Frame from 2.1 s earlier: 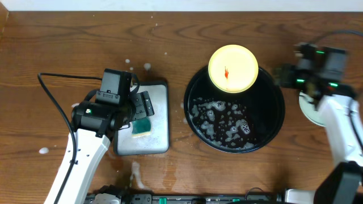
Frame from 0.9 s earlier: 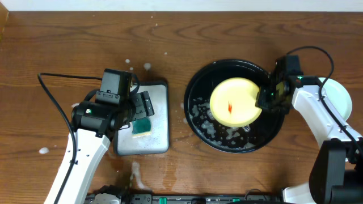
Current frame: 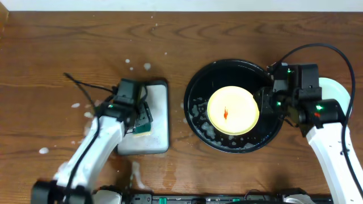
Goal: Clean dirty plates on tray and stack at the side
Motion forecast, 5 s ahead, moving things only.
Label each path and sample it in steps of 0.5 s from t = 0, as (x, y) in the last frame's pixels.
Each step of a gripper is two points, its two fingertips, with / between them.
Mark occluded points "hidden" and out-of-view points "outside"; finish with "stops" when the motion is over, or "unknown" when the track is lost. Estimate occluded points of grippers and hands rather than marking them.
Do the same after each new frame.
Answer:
yellow plate: (233, 111) (233, 111) (233, 111) (233, 111) (231, 111) (230, 110) (226, 110) stops
green and yellow sponge: (141, 122) (145, 113) (150, 104) (194, 95) (221, 107) (224, 109) (222, 106) (228, 113) (228, 115) (214, 108) (223, 104)
left gripper: (123, 112)/(149, 120) (132, 106)/(153, 111) (141, 100)/(157, 103) (187, 91)/(199, 98) (216, 103)/(226, 109) (219, 106)/(229, 111) (217, 103)/(227, 109) (223, 109)/(233, 114) (223, 111)/(233, 116) (209, 104)/(220, 110) (218, 101)/(229, 107)
right gripper: (255, 105)/(255, 95) (257, 107)/(258, 99) (259, 108)/(261, 102) (255, 108)/(256, 103) (251, 107)/(251, 102) (249, 107)/(250, 102) (247, 107)/(247, 102) stops

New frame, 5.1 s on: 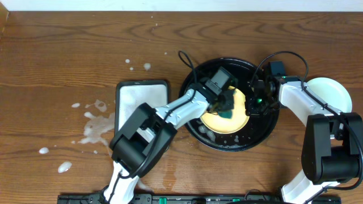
yellow plate: (225, 109) (224, 109) (224, 109) (228, 111) (229, 107) (229, 103) stops
green and yellow sponge: (226, 104) (219, 105) (211, 107) (200, 103) (177, 113) (153, 122) (143, 125) stops
left gripper: (221, 100)/(232, 106) (214, 101)/(225, 107) (206, 103)/(218, 108) (196, 97)/(210, 103) (168, 102)/(186, 107) (140, 108)/(161, 112) (120, 107)/(150, 113) (105, 102)/(146, 111) stops
right gripper: (246, 108)/(246, 103) (245, 108)/(246, 103) (244, 108)/(245, 103) (248, 106)/(249, 101) (238, 105)/(240, 100) (227, 105)/(232, 100) (222, 106)/(228, 101) stops

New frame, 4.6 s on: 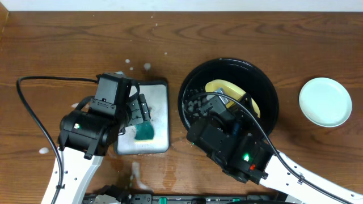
yellow plate: (233, 103) (231, 101) (232, 94) (306, 85) (324, 98) (326, 101) stops
left gripper: (105, 102)/(146, 111) (105, 102)/(146, 111) (105, 102)/(146, 111) (105, 102)/(146, 111) (105, 102)/(146, 111) (105, 102)/(146, 111) (105, 102)/(146, 111) (105, 102)/(146, 111) (105, 102)/(146, 111) (94, 107)/(136, 114) (93, 113)/(125, 113)
right gripper: (222, 108)/(228, 103) (221, 107)/(227, 101) (223, 98)/(230, 93) (313, 94)/(317, 89) (328, 96)/(331, 91) (261, 113)/(265, 98) (248, 130)/(271, 106) (243, 131)/(273, 111) stops

